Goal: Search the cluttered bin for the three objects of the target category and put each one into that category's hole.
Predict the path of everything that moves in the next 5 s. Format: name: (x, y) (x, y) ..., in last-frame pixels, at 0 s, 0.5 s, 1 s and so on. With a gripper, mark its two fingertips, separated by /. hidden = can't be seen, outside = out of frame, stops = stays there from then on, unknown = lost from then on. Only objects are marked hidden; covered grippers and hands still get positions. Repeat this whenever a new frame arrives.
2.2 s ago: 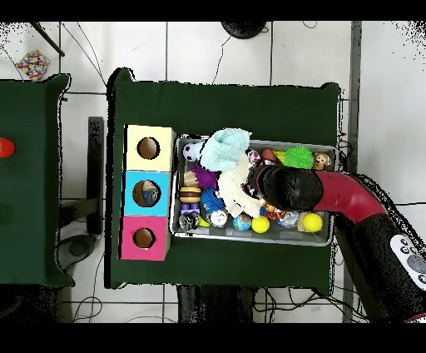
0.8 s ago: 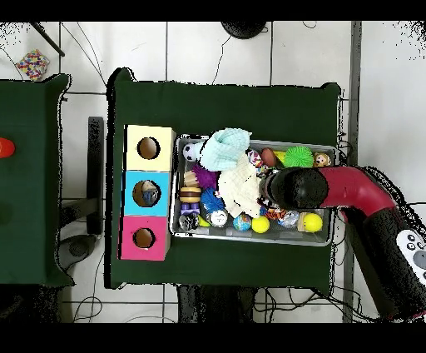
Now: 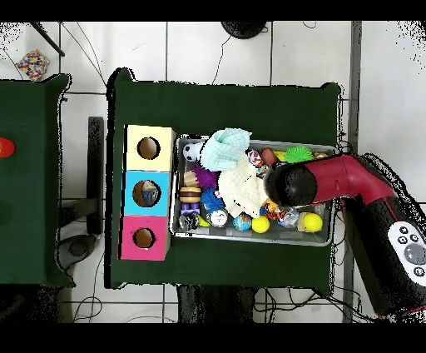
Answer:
gripper: (277, 187)/(278, 173) (283, 189)/(282, 176) (288, 189)/(287, 176) (288, 188)/(287, 175) (285, 190)/(284, 177) (289, 191)/(287, 178) (294, 189)/(292, 176) (298, 193)/(297, 180) (287, 197)/(287, 185) (289, 199)/(289, 186) (290, 199)/(290, 187)

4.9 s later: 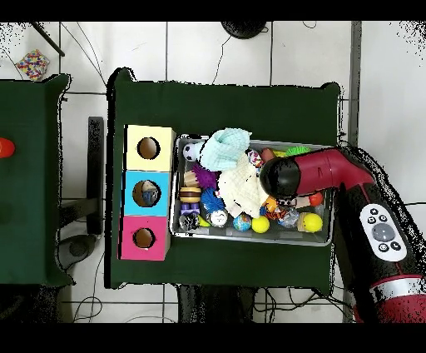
gripper: (290, 199)/(290, 187) (294, 201)/(294, 189) (289, 196)/(291, 184) (280, 195)/(282, 183) (277, 193)/(278, 181) (278, 196)/(278, 184) (278, 200)/(278, 188) (277, 205)/(277, 193) (277, 205)/(277, 193) (277, 204)/(278, 191) (276, 201)/(277, 188)

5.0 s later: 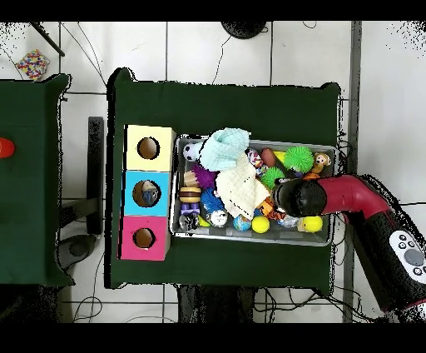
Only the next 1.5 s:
gripper: (276, 201)/(277, 188) (273, 199)/(274, 187) (270, 197)/(270, 184) (268, 191)/(267, 178)

